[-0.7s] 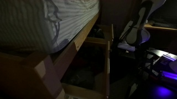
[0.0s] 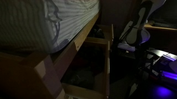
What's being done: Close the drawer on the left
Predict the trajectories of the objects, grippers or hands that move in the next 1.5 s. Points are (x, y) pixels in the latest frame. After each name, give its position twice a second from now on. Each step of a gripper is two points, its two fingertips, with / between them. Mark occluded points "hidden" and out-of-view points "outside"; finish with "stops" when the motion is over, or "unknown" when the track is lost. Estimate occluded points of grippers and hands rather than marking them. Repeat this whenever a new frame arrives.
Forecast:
wooden drawer: (86, 69) (81, 69) (68, 68) (61, 67)
left gripper: (113, 48)/(115, 40) (103, 45)/(107, 37) (92, 42)/(95, 32) (92, 42)/(94, 32)

